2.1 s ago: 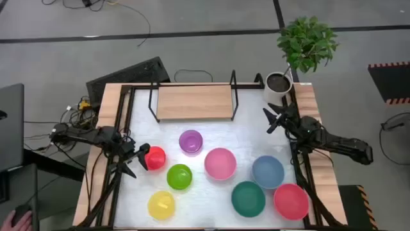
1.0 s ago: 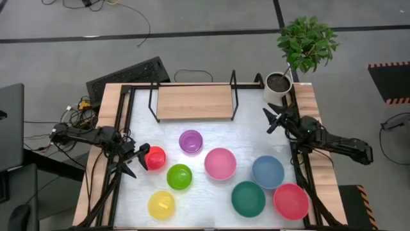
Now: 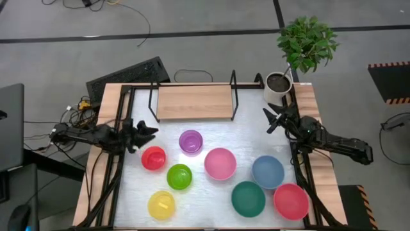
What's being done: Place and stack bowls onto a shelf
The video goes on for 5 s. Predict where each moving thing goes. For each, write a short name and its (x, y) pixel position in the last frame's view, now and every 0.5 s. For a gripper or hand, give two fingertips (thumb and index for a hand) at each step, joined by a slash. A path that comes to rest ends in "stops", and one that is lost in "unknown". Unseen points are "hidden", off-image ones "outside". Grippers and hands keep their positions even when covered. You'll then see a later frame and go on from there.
robot's left gripper: (158, 130)/(156, 136) (139, 107)/(132, 111) (172, 113)/(172, 118) (195, 128)/(200, 136) (191, 128)/(196, 136) (187, 124)/(192, 133) (188, 125)/(191, 132) (189, 128)/(190, 132) (194, 126)/(194, 126) (193, 135)/(193, 135) (189, 134)/(191, 137)
robot's right gripper: (264, 108)/(268, 104) (264, 108)/(268, 104) (262, 114)/(263, 110) (258, 127)/(256, 127) stops

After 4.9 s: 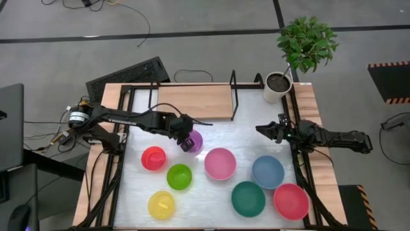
small purple bowl: (191, 142) (191, 142) (190, 140) (189, 139) (190, 139) (190, 140) (189, 137) (192, 123) (179, 114) (168, 107) (166, 104)
robot's left gripper: (188, 134)/(189, 135) (187, 132)/(192, 139) (185, 139)/(187, 141) (187, 129)/(189, 132) (175, 130)/(181, 137) (181, 135)/(183, 137) (184, 135)/(184, 135) (183, 114)/(183, 114) (174, 103)/(174, 103) (171, 94)/(171, 94) (172, 95)/(172, 95)

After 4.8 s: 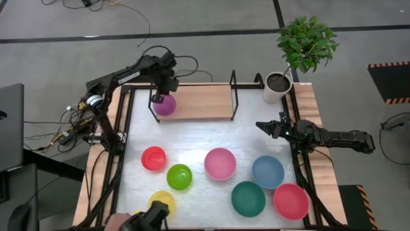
small red bowl: (154, 158) (154, 158) (154, 158) (154, 158) (154, 158) (154, 158) (154, 158) (154, 158) (160, 158) (167, 148) (171, 114)
human hand: (130, 216)/(135, 219) (136, 214)/(140, 217) (142, 212)/(146, 215) outside outside outside outside outside outside outside outside
robot's left gripper: (169, 96)/(169, 96) (174, 92)/(174, 92) (175, 89)/(174, 92) (179, 85)/(180, 91) (160, 114)/(161, 121) (160, 148)/(161, 153) (160, 147)/(161, 152) (160, 143)/(160, 152) (159, 148)/(159, 152) (164, 141)/(164, 141) (172, 102)/(172, 102)

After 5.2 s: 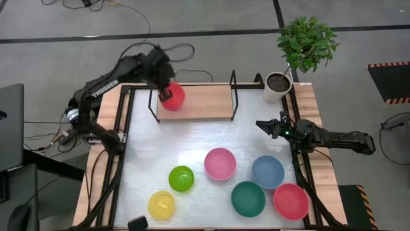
robot's left gripper: (170, 85)/(170, 85) (170, 86)/(170, 86) (169, 87)/(170, 88) (171, 81)/(172, 87) (174, 80)/(174, 81) (173, 84)/(173, 84) (172, 83)/(172, 83) (173, 83)/(173, 83) (172, 83)/(172, 83) (172, 85)/(172, 85) (178, 107)/(178, 107)

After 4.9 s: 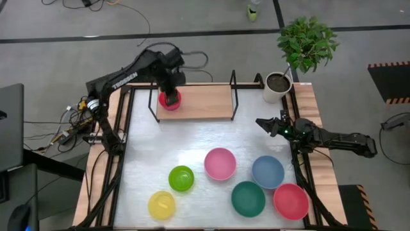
small lime green bowl: (181, 178) (181, 178) (181, 178) (181, 178) (181, 178) (183, 176) (184, 160) (180, 135) (173, 108) (169, 93) (169, 95)
robot's left gripper: (177, 99)/(177, 99) (176, 136)/(176, 137) (174, 156)/(174, 164) (178, 161)/(179, 170) (178, 162)/(180, 170) (180, 165)/(180, 166) (183, 155)/(183, 155) (180, 107)/(180, 107) (171, 84)/(171, 84) stops

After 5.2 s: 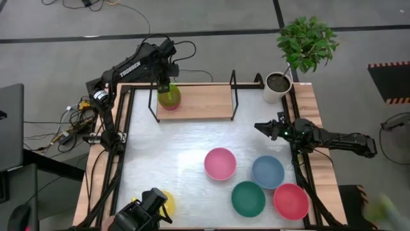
small yellow bowl: (161, 205) (161, 205) (161, 205) (161, 205) (161, 205) (161, 205) (161, 205) (161, 205) (161, 205) (163, 201) (167, 194)
robot's left gripper: (169, 85)/(169, 86) (169, 77)/(170, 82) (171, 83)/(171, 83) (171, 84)/(171, 84) (173, 89)/(173, 89) (175, 129)/(175, 129) (162, 166)/(163, 172) (153, 189)/(155, 199) (156, 187)/(159, 195) (158, 198)/(158, 199) (164, 186)/(164, 186)

